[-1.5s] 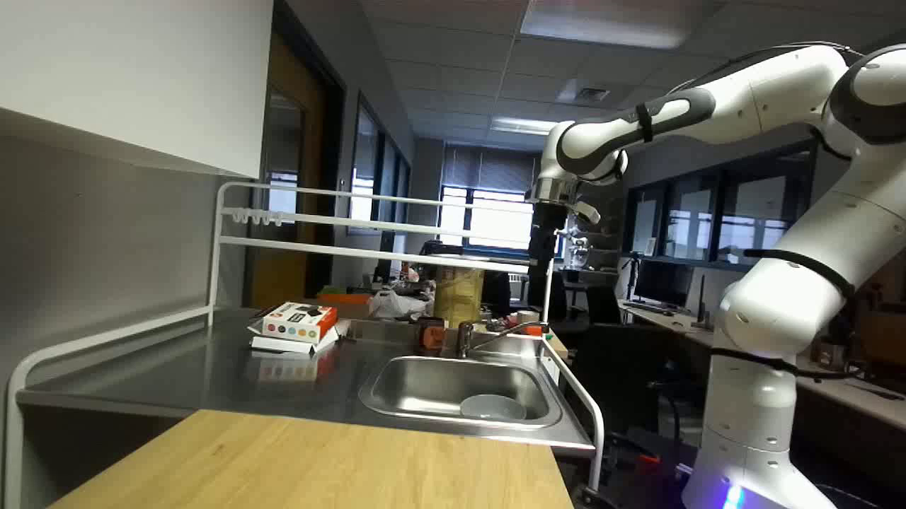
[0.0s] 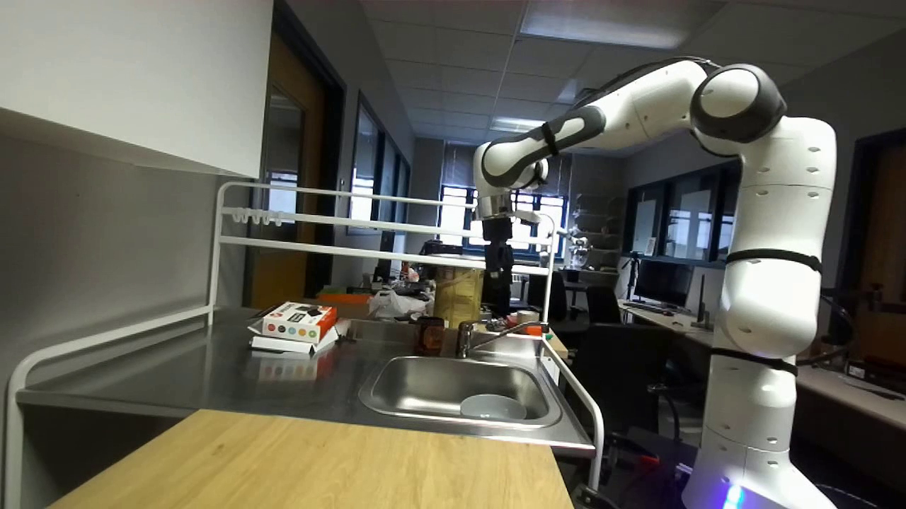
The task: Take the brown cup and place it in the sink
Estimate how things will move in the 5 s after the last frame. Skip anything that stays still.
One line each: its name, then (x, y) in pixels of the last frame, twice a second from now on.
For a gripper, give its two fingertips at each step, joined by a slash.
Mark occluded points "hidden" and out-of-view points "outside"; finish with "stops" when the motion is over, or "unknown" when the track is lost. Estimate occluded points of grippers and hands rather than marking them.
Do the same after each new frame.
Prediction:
brown cup: (430, 336) (430, 336) (430, 336) (430, 336) (430, 336) (430, 336) (432, 336) (440, 335) (444, 332) (452, 312) (452, 305)
gripper: (509, 283)/(498, 286) (485, 293)/(474, 298) (464, 296)/(452, 300) (449, 304)/(434, 308) (442, 311)/(423, 315) (440, 319)/(421, 324) (438, 323)/(424, 327) (433, 327)/(429, 328) (433, 328)/(432, 328) (439, 312)/(437, 313) (447, 288)/(446, 288)

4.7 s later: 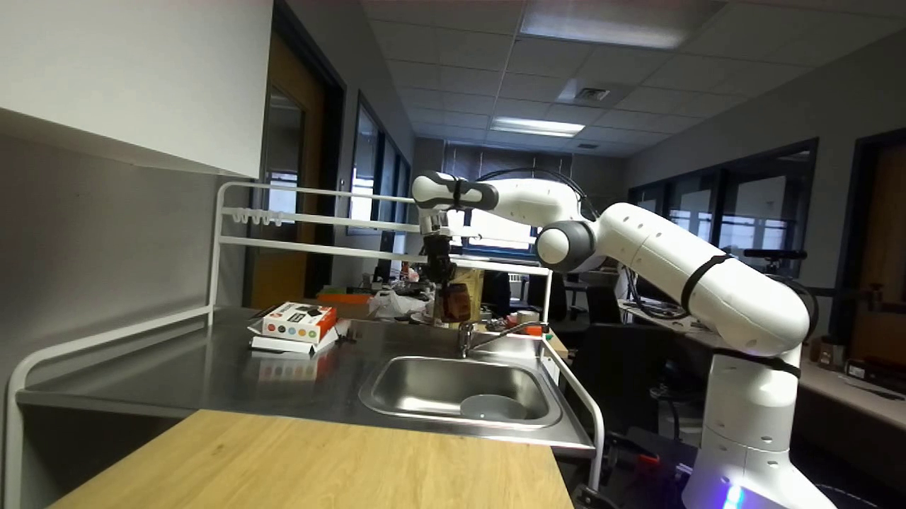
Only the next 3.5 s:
brown cup: (456, 303) (449, 308) (438, 341) (417, 364) (405, 381) (406, 390) stops
gripper: (445, 296)/(443, 296) (444, 296)/(443, 296) (441, 330)/(441, 330) (409, 355)/(409, 355) (404, 375)/(403, 376) (402, 381)/(401, 382) (406, 385)/(397, 389) (409, 376)/(393, 383)

